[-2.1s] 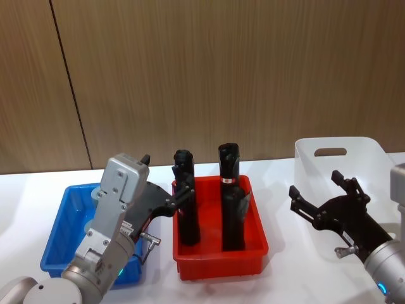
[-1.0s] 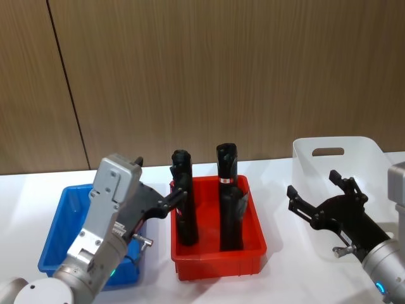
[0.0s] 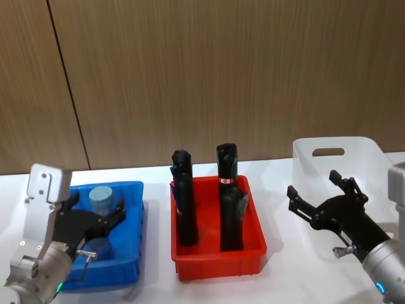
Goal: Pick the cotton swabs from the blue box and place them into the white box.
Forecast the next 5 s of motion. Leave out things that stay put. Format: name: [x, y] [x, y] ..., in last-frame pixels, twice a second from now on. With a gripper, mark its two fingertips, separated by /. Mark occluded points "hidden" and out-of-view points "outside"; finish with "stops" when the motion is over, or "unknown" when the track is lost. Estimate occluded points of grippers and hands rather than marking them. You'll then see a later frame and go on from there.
cotton swab jar with blue lid: [100, 239] [100, 239] [100, 239] [100, 239] [100, 239] [100, 239] [102, 222] [104, 206] [115, 192] [136, 189] [160, 194]
robot's left gripper: [79, 198]/[120, 206] [72, 219]/[112, 222] [74, 225]/[112, 227] [76, 227]/[112, 228] [82, 228]/[116, 229] [91, 227]/[114, 228] [90, 219]/[113, 220] [88, 194]/[113, 198] [104, 174]/[128, 183] [127, 170]/[149, 183] [159, 175]/[177, 191]

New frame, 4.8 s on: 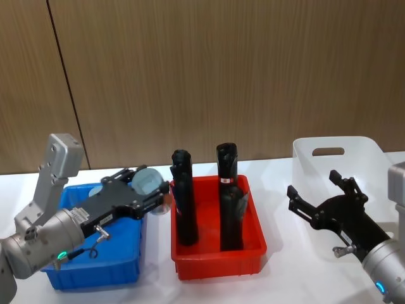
cotton swab jar with blue lid: [152, 191] [172, 198] [192, 205] [204, 210] stops
robot's left gripper: [145, 172]/[165, 187] [178, 179]/[195, 197] [197, 184]/[211, 203] [200, 187]/[213, 206] stops
robot's right gripper: [291, 187]/[332, 172] [291, 187]/[332, 172] [291, 187]/[332, 172] [290, 187]/[331, 172] [279, 188]/[318, 168] [260, 201]/[293, 173] [241, 221]/[267, 185] [222, 232]/[241, 193] [212, 231]/[229, 193] [203, 231]/[220, 194] [194, 234]/[211, 196]

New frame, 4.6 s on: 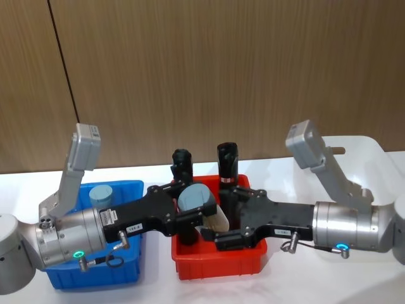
cotton swab jar with blue lid: [202, 212] [202, 212] [201, 213] [200, 214] [209, 209] [240, 193] [278, 170] [313, 155] [337, 158] [347, 187] [349, 216]
robot's right gripper: [201, 232]/[218, 194] [193, 235]/[209, 197] [189, 232]/[203, 199] [189, 228]/[199, 203] [195, 223]/[206, 199] [228, 202]/[240, 181] [267, 176]/[283, 160] [301, 158]/[319, 145] [329, 157]/[349, 148] [333, 166]/[360, 155] [332, 165]/[363, 152]

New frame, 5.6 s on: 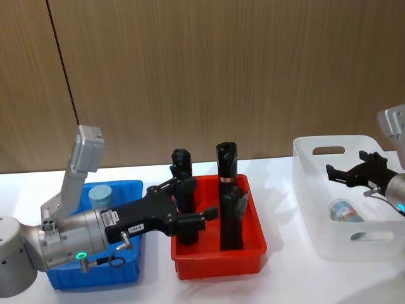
robot's left gripper: [196, 185]/[216, 213] [191, 183]/[217, 210] [182, 179]/[213, 204] [172, 174]/[206, 197] [158, 167]/[197, 188] [147, 162]/[188, 181] stops
robot's right gripper: [328, 166]/[360, 153] [316, 172]/[348, 158] [305, 178]/[339, 164] [296, 183]/[333, 168] [292, 186]/[331, 171] [291, 187]/[332, 172] [291, 187]/[332, 172] [288, 189]/[328, 174] [276, 199]/[311, 182] [267, 204]/[298, 188] [253, 208]/[282, 192]

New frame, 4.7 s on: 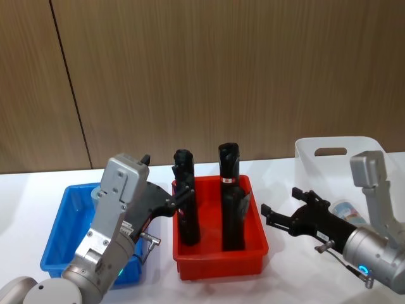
black trash bag roll: [234, 219] [234, 219] [234, 219] [233, 218] [233, 218] [232, 218] [233, 214] [239, 197] [261, 159] [293, 142] [315, 154]
robot's right gripper: [262, 206]/[291, 189] [246, 210]/[275, 192] [230, 212]/[257, 193] [217, 209]/[244, 189] [209, 205]/[236, 185] [211, 201]/[237, 183] [219, 193]/[235, 183] [225, 174]/[241, 164] [250, 129]/[267, 120] [292, 103]/[311, 94] [328, 102]/[348, 94]

